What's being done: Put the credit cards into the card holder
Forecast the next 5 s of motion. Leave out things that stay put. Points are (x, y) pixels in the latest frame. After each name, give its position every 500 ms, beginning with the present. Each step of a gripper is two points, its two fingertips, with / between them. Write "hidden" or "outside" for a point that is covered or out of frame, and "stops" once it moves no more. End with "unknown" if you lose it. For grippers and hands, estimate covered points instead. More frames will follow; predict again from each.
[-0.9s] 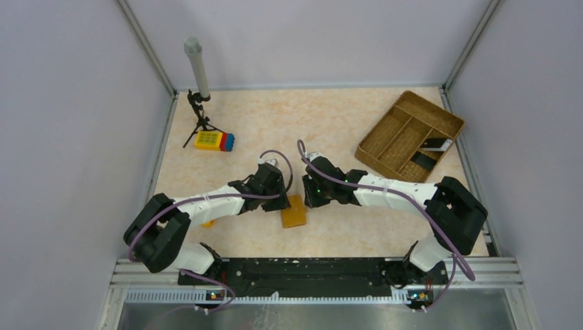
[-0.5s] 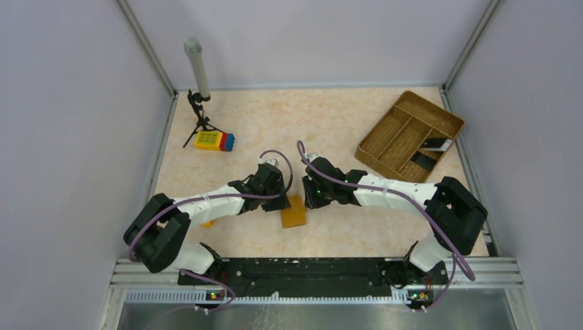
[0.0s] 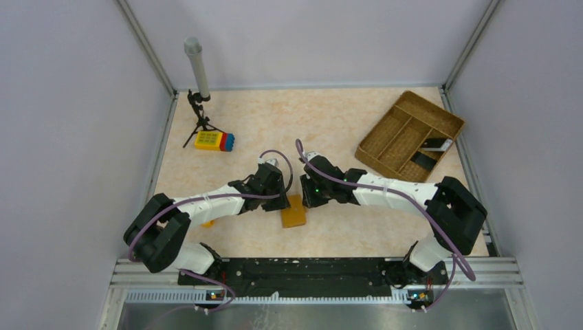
robot's right gripper: (304, 203)/(307, 202) (304, 206)/(307, 206) (305, 206)/(307, 205) (306, 205)/(306, 205) (301, 207)/(301, 207) (298, 205)/(299, 205) stops

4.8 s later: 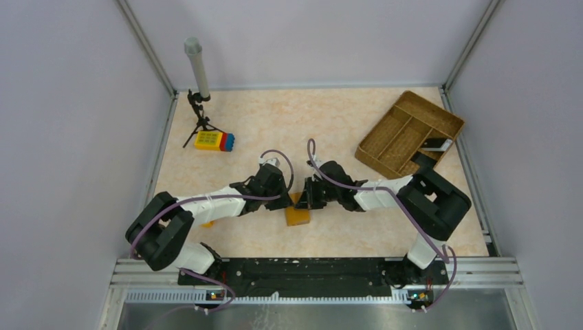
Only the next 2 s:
orange card holder: (297, 209) (299, 208) (302, 207) (308, 204) (310, 203)
robot's left gripper: (287, 206)/(291, 205) (288, 205)/(292, 204) (287, 205)/(293, 204) (260, 193)/(283, 189) (210, 170)/(234, 159)
robot's right gripper: (297, 206)/(297, 206) (298, 205)/(298, 205) (299, 205)/(299, 205) (304, 192)/(311, 192) (356, 161)/(376, 164)

